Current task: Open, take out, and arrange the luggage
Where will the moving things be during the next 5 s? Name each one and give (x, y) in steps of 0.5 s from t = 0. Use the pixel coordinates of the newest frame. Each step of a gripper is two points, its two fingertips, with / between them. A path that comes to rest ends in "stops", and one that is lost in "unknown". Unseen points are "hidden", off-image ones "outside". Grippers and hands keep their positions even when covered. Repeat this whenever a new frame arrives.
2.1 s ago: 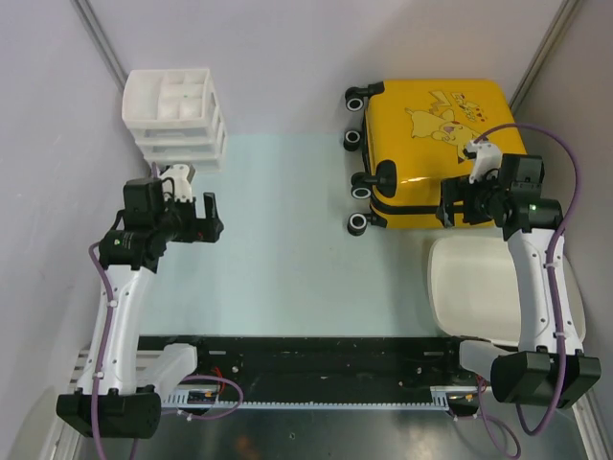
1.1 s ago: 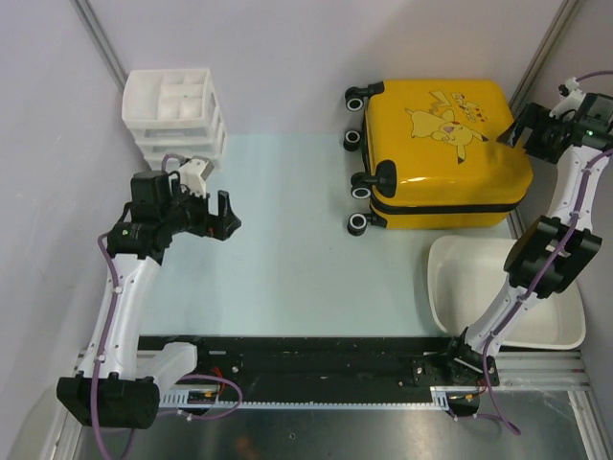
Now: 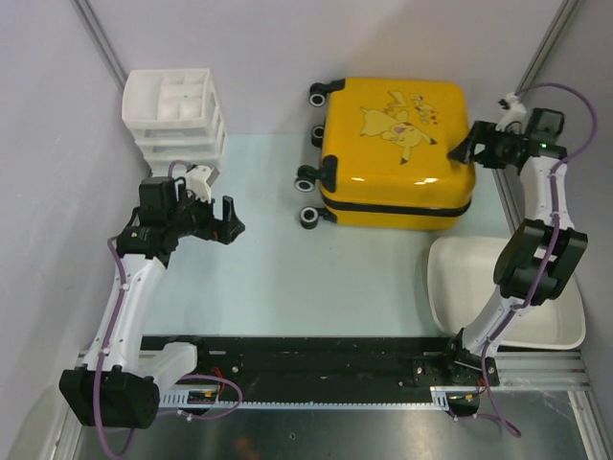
yellow Pikachu suitcase: (395, 153) (320, 164) (315, 167) (315, 167) (317, 174) (318, 181) (320, 187) (320, 187) (323, 185) (318, 182) (293, 184)
robot's left gripper: (215, 217)/(244, 226) (220, 213)/(248, 221) (224, 211)/(250, 219) (229, 213)/(253, 221) (229, 213)/(253, 220) (230, 214)/(253, 221) (223, 218)/(246, 220) (221, 221)/(243, 219) (242, 211)/(260, 210) (242, 191)/(264, 192) (209, 187)/(236, 190)
robot's right gripper: (446, 158)/(468, 160) (366, 202)/(381, 195) (405, 193)/(415, 199) (400, 189)/(405, 196) (390, 187)/(393, 193) (396, 201)/(396, 201) (400, 221)/(409, 228) (422, 162)/(438, 164) (407, 167)/(417, 170) (415, 195)/(427, 192) (342, 272)/(348, 261)

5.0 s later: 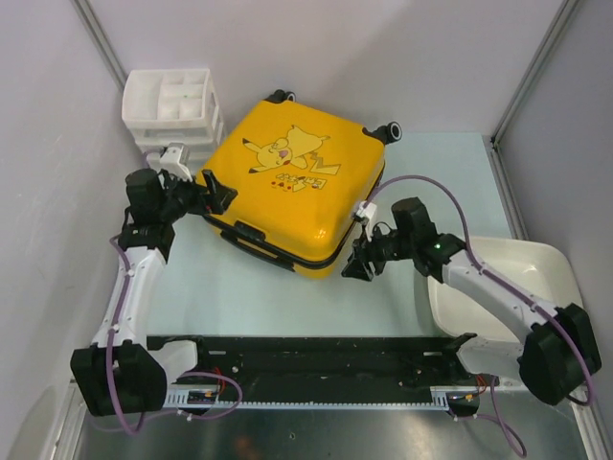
yellow Pikachu suitcase: (291, 184) (291, 184) (291, 184) (306, 186) stops
robot's left gripper: (209, 189)/(236, 191) (203, 152)/(230, 151) (234, 141)/(255, 139) (267, 136)/(287, 139) (161, 149)/(192, 144) (200, 243)/(216, 228) (235, 250)/(248, 240) (248, 241)/(250, 240) stops
robot's right gripper: (342, 272)/(348, 261) (387, 233)/(402, 222) (381, 245)/(392, 228) (363, 270)/(369, 250) (326, 285)/(331, 258) (356, 234)/(374, 217) (408, 234)/(424, 229) (397, 240)/(412, 232) (388, 224)/(394, 220) (386, 219)/(391, 215) (383, 221)/(388, 218)

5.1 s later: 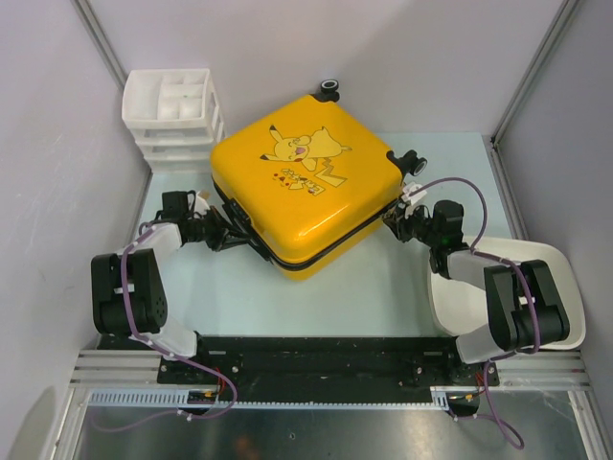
yellow Pikachu suitcase: (307, 184) (305, 182) (302, 180) (302, 176) (303, 172) (305, 171) (306, 171) (305, 177) (313, 179) (327, 174) (319, 174)
robot's left gripper: (247, 239)/(247, 239) (244, 237)/(244, 237) (232, 228)/(232, 228) (228, 217)/(228, 217) (228, 209)/(228, 209) (233, 205)/(233, 205) (217, 212)/(235, 202) (207, 196)/(224, 187) (238, 169)/(254, 164) (257, 136)/(276, 135) (245, 173)/(266, 191)
robot's right gripper: (384, 219)/(387, 216) (387, 216)/(387, 216) (396, 208)/(396, 208) (397, 194)/(397, 194) (388, 180)/(388, 180) (374, 158)/(374, 158) (373, 161)/(383, 163) (377, 178)/(388, 181) (381, 219)/(393, 218) (372, 227)/(384, 219) (339, 236)/(352, 226)

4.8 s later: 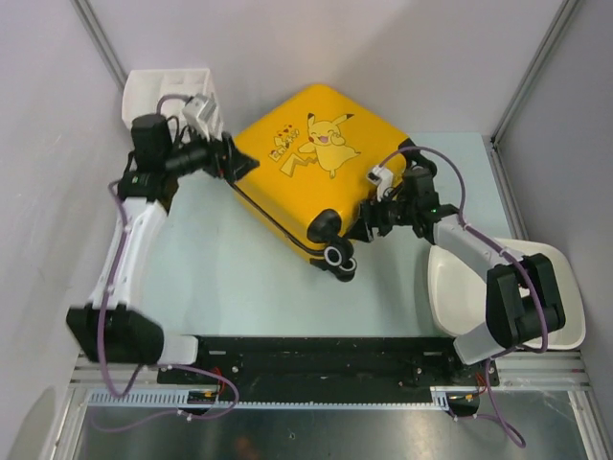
yellow Pikachu suitcase: (321, 174) (315, 172) (315, 172) (315, 172) (315, 172) (315, 172) (315, 173) (314, 174) (312, 173) (307, 170) (306, 170)
robot's left gripper: (236, 149)/(259, 161) (279, 209)/(291, 242) (301, 222)/(304, 259) (302, 224)/(306, 259) (330, 236)/(324, 274) (341, 239)/(329, 267) (336, 239)/(325, 263) (322, 244)/(312, 268) stops
robot's right gripper: (345, 235)/(358, 224) (382, 217)/(398, 206) (367, 233)/(382, 224) (366, 221)/(371, 218) (375, 218)/(375, 218) (375, 218)/(375, 218) (383, 214)/(383, 214) (408, 201)/(408, 201) (414, 184)/(414, 184) (404, 165)/(404, 165) (383, 149)/(383, 149)

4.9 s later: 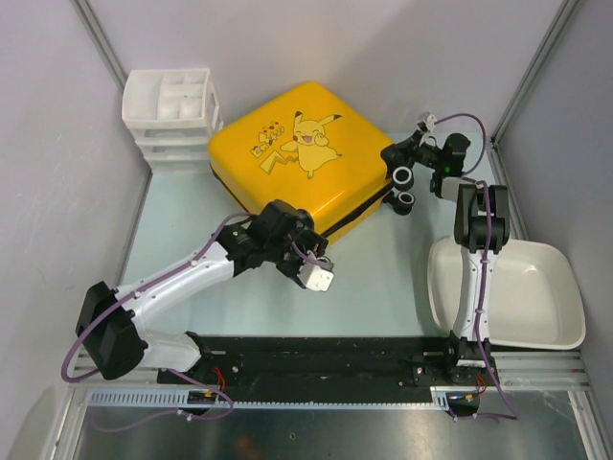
robot's left gripper: (319, 242)/(308, 266) (311, 211)/(312, 247) (222, 186)/(247, 191) (227, 204)/(249, 197) (245, 192)/(262, 184) (254, 157)/(272, 152) (243, 145)/(269, 151) (236, 188)/(261, 193) (222, 173)/(246, 175) (240, 200)/(266, 217) (279, 244)/(297, 269)
robot's right gripper: (384, 149)/(384, 149) (398, 140)/(414, 133) (405, 129)/(426, 122) (389, 170)/(409, 154) (399, 177)/(405, 173) (390, 213)/(400, 207) (393, 218)/(410, 207) (393, 230)/(402, 228) (353, 259)/(360, 255) (342, 253)/(353, 238) (369, 245)/(383, 231)

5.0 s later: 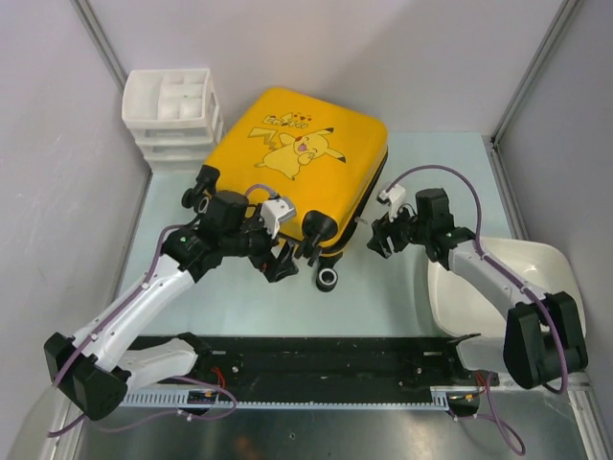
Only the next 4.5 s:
yellow Pikachu suitcase: (298, 175) (298, 175) (298, 175) (298, 175) (298, 175) (301, 177) (308, 183) (312, 186) stops
robot's left gripper: (280, 245)/(298, 269) (285, 248)/(301, 274) (289, 250)/(304, 276) (240, 159)/(267, 171) (231, 110)/(258, 111) (249, 119)/(269, 119) (279, 119)/(300, 125) (247, 160)/(272, 181) (278, 251)/(293, 279) (283, 260)/(292, 275)
robot's right gripper: (368, 244)/(381, 230) (357, 233)/(364, 221) (354, 234)/(356, 230) (355, 230)/(355, 230) (355, 229)/(355, 229) (355, 230)/(355, 230) (356, 262)/(356, 262) (341, 260)/(341, 260) (350, 257)/(350, 257) (365, 247)/(365, 247)

